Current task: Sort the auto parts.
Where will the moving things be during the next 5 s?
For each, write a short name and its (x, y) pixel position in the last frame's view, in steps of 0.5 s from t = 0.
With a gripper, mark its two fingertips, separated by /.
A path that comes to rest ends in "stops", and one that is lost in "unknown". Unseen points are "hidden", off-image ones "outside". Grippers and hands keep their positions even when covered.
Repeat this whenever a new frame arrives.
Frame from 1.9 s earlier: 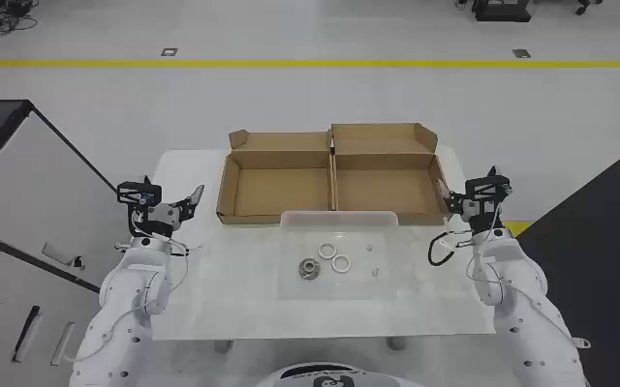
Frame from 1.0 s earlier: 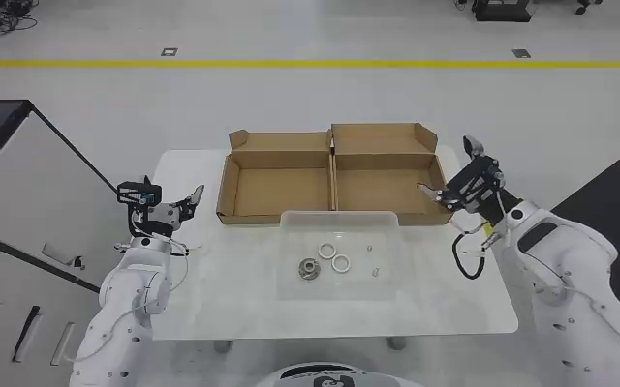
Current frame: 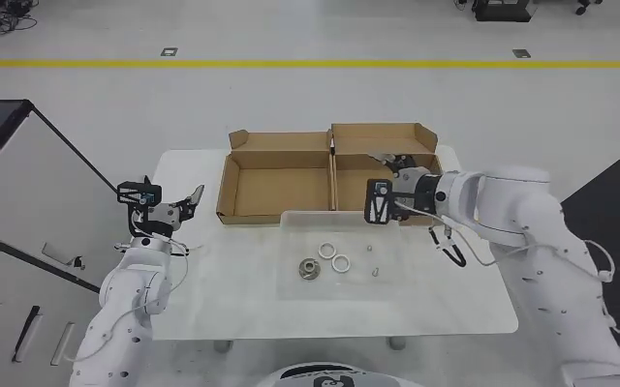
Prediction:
robot's right gripper: (370, 216)/(378, 147) (373, 228)/(362, 161) (383, 241)/(356, 179) (392, 269)/(360, 209) (386, 280)/(361, 218) (384, 276)/(367, 217) (383, 272)/(370, 225) (385, 271)/(373, 238) (383, 273)/(373, 247) (383, 277)/(373, 252) (383, 279)/(374, 254)

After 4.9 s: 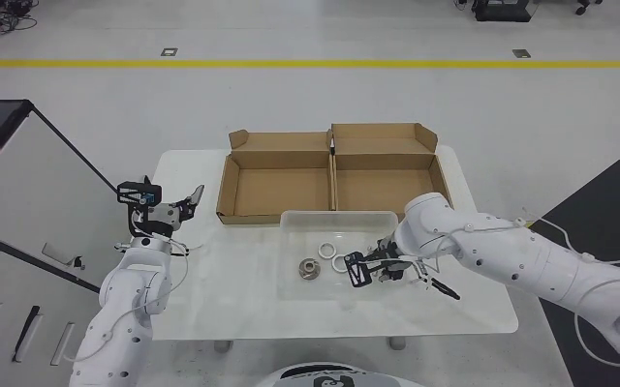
silver hex bolt: (375, 273) (375, 273) (375, 273) (375, 273) hidden hidden hidden (354, 212) (347, 200) (356, 195) (386, 197)
robot's right gripper: (383, 278)/(373, 254) (382, 280)/(374, 256) (381, 278)/(374, 259) (379, 273)/(376, 264) (372, 263)/(372, 262) (369, 250)/(369, 249) (363, 239)/(363, 239) (359, 209)/(359, 209) (348, 193)/(348, 192) (353, 185)/(353, 184) (388, 189)/(388, 188)

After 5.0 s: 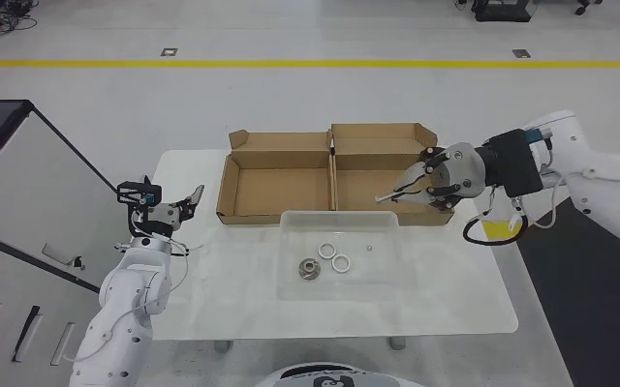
silver hex bolt: (386, 197) (385, 197) (385, 197) (387, 199) (399, 207) (426, 223) (453, 240) (441, 243) (419, 244) (404, 243) (412, 234)
robot's right gripper: (388, 189)/(388, 188) (387, 188)/(387, 188) (387, 188)/(387, 188) (384, 188)/(384, 187) (395, 198)/(394, 197) (451, 196)/(450, 194) (452, 225)/(451, 223) (508, 222)/(507, 220) (405, 232)/(404, 231) (419, 233)/(419, 231) (459, 212)/(458, 211)

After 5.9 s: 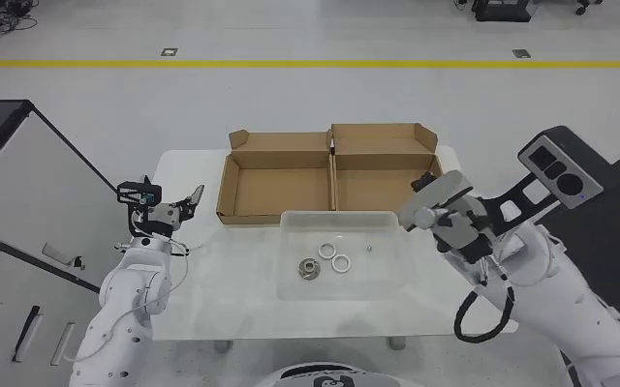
silver hex bolt: (428, 218) (449, 201) (449, 201) (449, 201) (424, 149) (387, 119) (365, 122) (366, 141) (362, 144) (370, 154) (389, 168)
robot's right gripper: (421, 207)/(420, 205) (438, 193)/(437, 192) (438, 193)/(437, 192) (438, 193)/(437, 192) (414, 149)/(413, 148) (384, 104)/(384, 104) (362, 121)/(362, 120) (375, 137)/(375, 137) (356, 135)/(356, 135) (372, 148)/(373, 148) (394, 161)/(394, 161)

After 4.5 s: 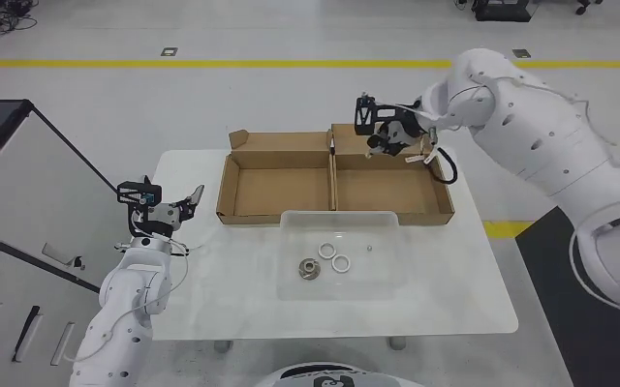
silver hex bolt: (370, 154) (389, 168) (403, 179) (412, 187) (415, 188) (414, 191) (413, 192) (413, 191) (413, 191) hidden hidden
robot's right gripper: (372, 148)/(373, 148) (394, 161)/(394, 161) (406, 177)/(406, 176) (414, 185)/(415, 184) (418, 182)/(418, 182) (416, 188)/(416, 188) (411, 197)/(420, 177) (408, 178)/(422, 137) (397, 171)/(403, 124) (385, 193)/(388, 138) (389, 230)/(390, 168)

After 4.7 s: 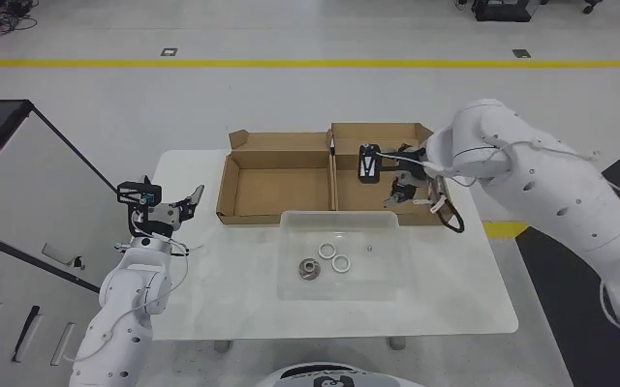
robot's right gripper: (386, 209)/(389, 150) (388, 246)/(386, 183) (380, 270)/(374, 208) (372, 277)/(369, 219) (368, 261)/(369, 233) (370, 256)/(371, 232) (368, 257)/(369, 234) stops

